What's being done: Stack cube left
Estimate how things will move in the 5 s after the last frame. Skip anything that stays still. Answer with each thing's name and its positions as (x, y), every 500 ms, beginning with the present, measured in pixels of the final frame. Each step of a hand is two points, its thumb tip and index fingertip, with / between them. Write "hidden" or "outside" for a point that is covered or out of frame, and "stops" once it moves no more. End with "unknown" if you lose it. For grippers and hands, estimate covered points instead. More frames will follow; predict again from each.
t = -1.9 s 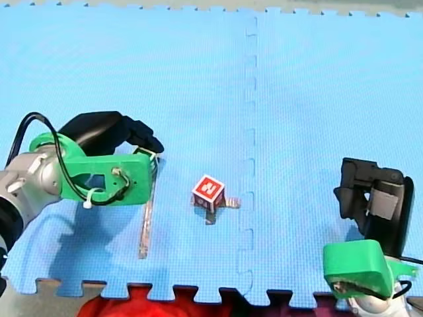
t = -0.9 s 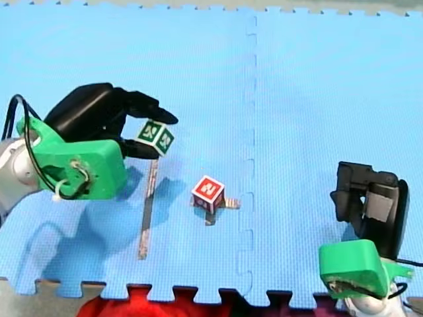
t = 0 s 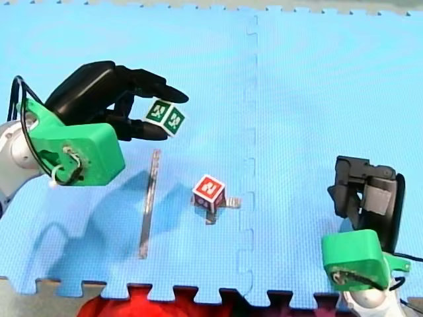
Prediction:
green cube: (165, 118) (183, 149) (185, 165) (188, 171) (194, 170) (198, 168) (202, 169) (205, 173) (207, 177) stops
left robot hand: (167, 136)/(188, 100) (184, 167)/(209, 134) (186, 183)/(212, 152) (188, 189)/(216, 159) (194, 187)/(222, 158) (199, 185)/(226, 156) (202, 185)/(230, 157) (206, 189)/(233, 161) (207, 193)/(234, 165) stops
right robot hand: (328, 189)/(339, 215) (328, 187)/(339, 214) (328, 186)/(339, 214) (328, 185)/(338, 212) (329, 184)/(338, 211) stops

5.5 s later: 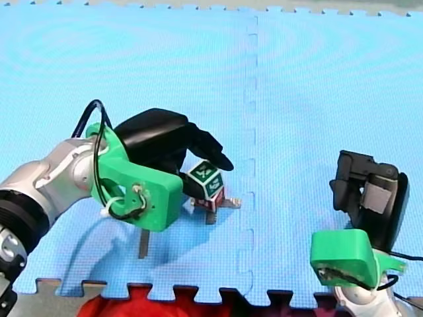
left robot hand: (206, 195)/(233, 168) (203, 199)/(232, 170) (204, 205)/(237, 163) (206, 205)/(244, 140) (167, 186)/(200, 111) (116, 165)/(137, 88) (105, 159)/(118, 95) (119, 146)/(151, 108) (120, 136)/(160, 102) (126, 138)/(159, 101) (123, 138)/(152, 101)
right robot hand: (330, 182)/(338, 209) (329, 182)/(337, 210) (327, 181)/(335, 209) (326, 181)/(334, 209) (327, 182)/(335, 208) (331, 184)/(338, 210) (334, 190)/(343, 216) (342, 191)/(351, 218) (353, 193)/(365, 220) (362, 197)/(375, 224) (370, 200)/(385, 228)

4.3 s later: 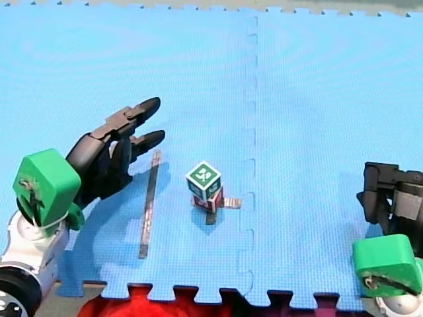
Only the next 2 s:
left robot hand: (124, 137)/(159, 100) (128, 138)/(159, 102) (108, 137)/(133, 98) (96, 137)/(120, 98) (91, 135)/(116, 94)
right robot hand: (357, 195)/(369, 222) (367, 199)/(381, 226) (372, 201)/(387, 228) (372, 203)/(387, 230) (364, 201)/(377, 228)

